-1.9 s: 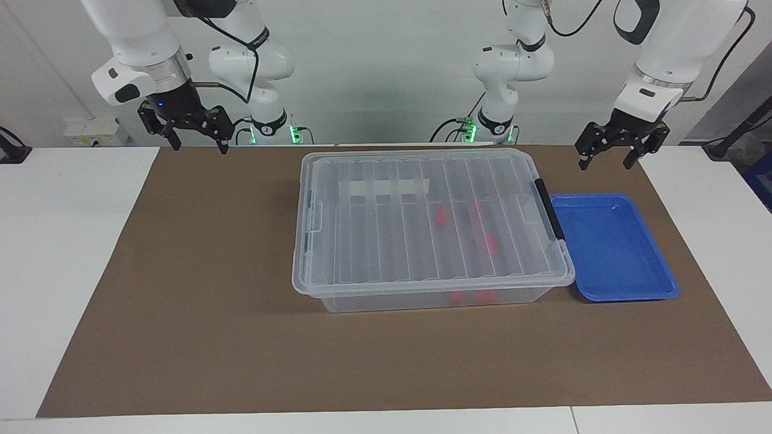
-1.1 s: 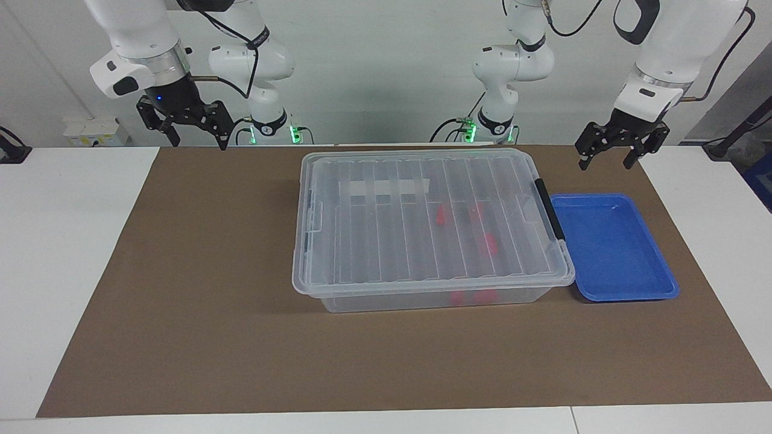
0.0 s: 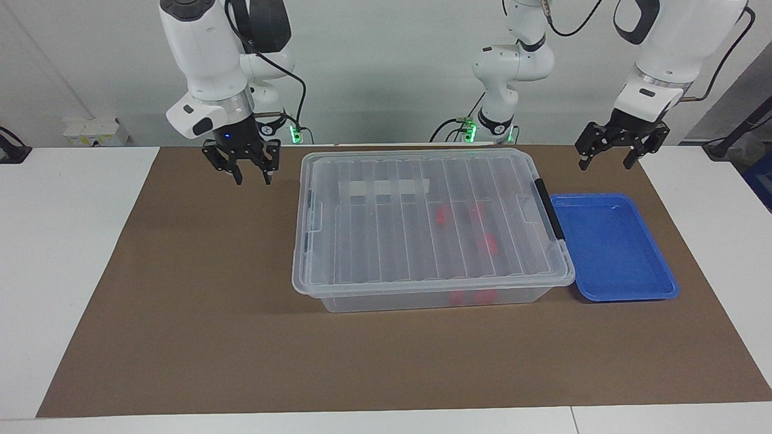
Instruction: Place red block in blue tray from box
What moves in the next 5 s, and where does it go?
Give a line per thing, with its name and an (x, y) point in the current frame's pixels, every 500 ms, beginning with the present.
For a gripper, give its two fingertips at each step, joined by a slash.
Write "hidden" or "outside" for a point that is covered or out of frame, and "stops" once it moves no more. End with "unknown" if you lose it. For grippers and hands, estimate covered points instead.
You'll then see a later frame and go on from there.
clear plastic box lid: (426, 221) (426, 221) (426, 221) (426, 221) (426, 221) (423, 221) (402, 221) (383, 222) (368, 222) (351, 222) (339, 222)
robot's right gripper: (240, 181)/(268, 181) (288, 201)/(288, 201) (316, 214)/(317, 214) (293, 217)/(319, 218) (281, 213)/(318, 215) (268, 216)/(305, 217) (247, 220)/(285, 220) (222, 224)/(260, 222) (211, 224)/(249, 223) (191, 224)/(230, 223) (179, 224)/(218, 223)

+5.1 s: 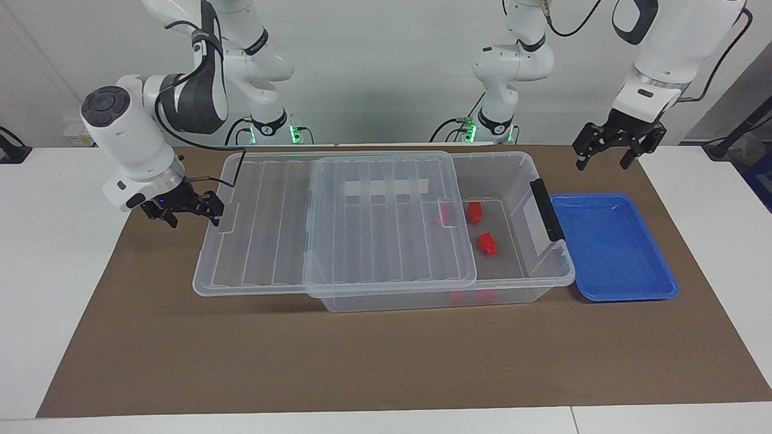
red block: (487, 244) (487, 244) (487, 244) (487, 244) (487, 244) (487, 244) (487, 244) (487, 244) (489, 244) (493, 241) (504, 227)
robot's left gripper: (582, 167)/(623, 165) (535, 192)/(566, 183) (487, 216)/(518, 205) (478, 226)/(509, 220) (478, 231)/(510, 227) (478, 239)/(508, 233) (474, 243)/(502, 235) (475, 243)/(498, 237) (481, 243)/(491, 240) (484, 241)/(494, 238) (495, 224)/(506, 220)
robot's right gripper: (177, 224)/(215, 223) (167, 224)/(206, 223) (166, 224)/(205, 223) (161, 222)/(201, 221) (146, 200)/(189, 201) (166, 171)/(209, 175) (185, 164)/(228, 166) stops

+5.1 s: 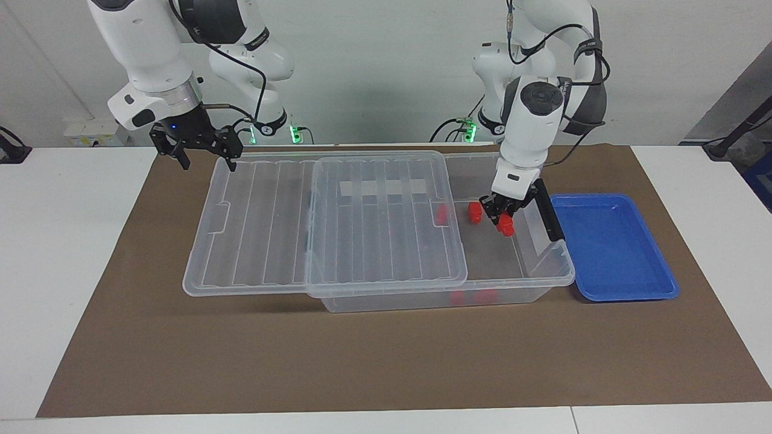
red block: (505, 224) (567, 194) (621, 189) (628, 210) (620, 228) (610, 239) (603, 245) stops
robot's left gripper: (497, 222)/(508, 218) (555, 189)/(568, 187) (618, 179)/(632, 179) (619, 209)/(632, 209) (614, 224)/(626, 223) (601, 235)/(612, 233) (596, 242)/(607, 240) (594, 243)/(605, 242) (585, 243)/(614, 239) (601, 220)/(636, 217) (599, 192)/(638, 190)
robot's right gripper: (189, 166)/(232, 168) (189, 166)/(232, 168) (189, 166)/(232, 168) (183, 167)/(226, 169) (176, 171)/(219, 174) (177, 171)/(220, 174) (178, 171)/(221, 174) (179, 171)/(221, 174) (180, 190)/(201, 191) (177, 218)/(186, 219) (184, 228)/(185, 228)

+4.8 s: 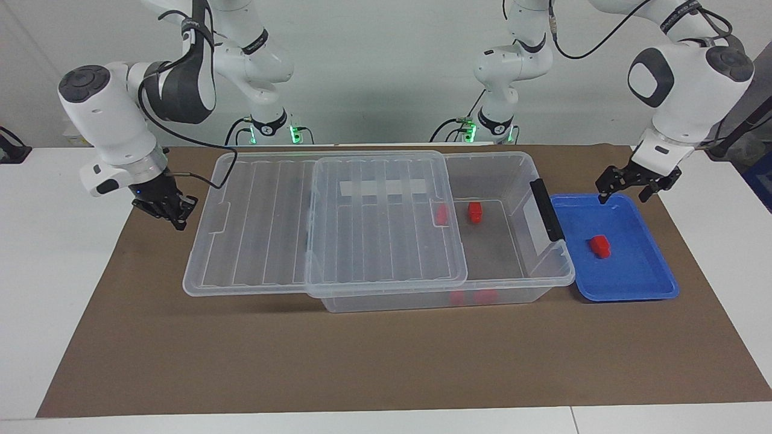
clear plastic box lid: (328, 222) (330, 222) (339, 222) (358, 220) (375, 220) (382, 219) (382, 219) (382, 219) (391, 219) (410, 219) (425, 218)
robot's left gripper: (604, 200)/(642, 198) (597, 189)/(637, 188) (566, 176)/(603, 174) (570, 155)/(609, 153) stops
robot's right gripper: (181, 227)/(182, 227) (187, 228)/(188, 228) (203, 227)/(204, 227) (227, 226)/(227, 226) (255, 223)/(255, 222) (278, 218)/(278, 218) (255, 221)/(255, 221) (247, 223)/(247, 223) (264, 221)/(264, 221) (283, 217)/(284, 217) (296, 214)/(297, 214)

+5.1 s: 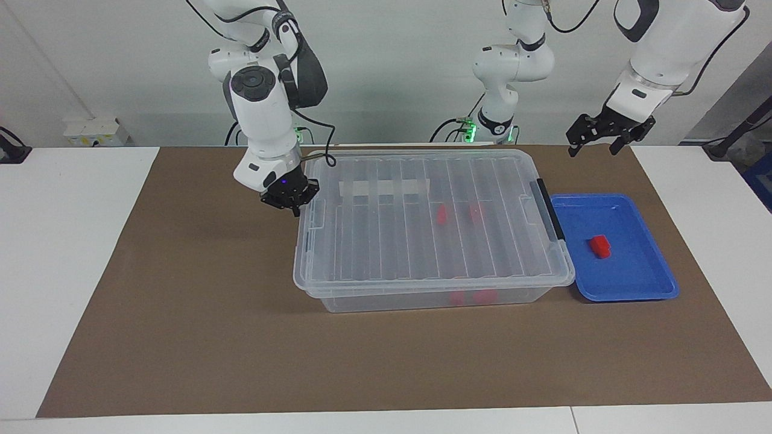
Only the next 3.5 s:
robot's right gripper: (297, 214)/(297, 214) (297, 214)/(298, 214) (284, 214)/(285, 214) (255, 198)/(256, 198) (213, 179)/(241, 178) (184, 159)/(228, 159) stops

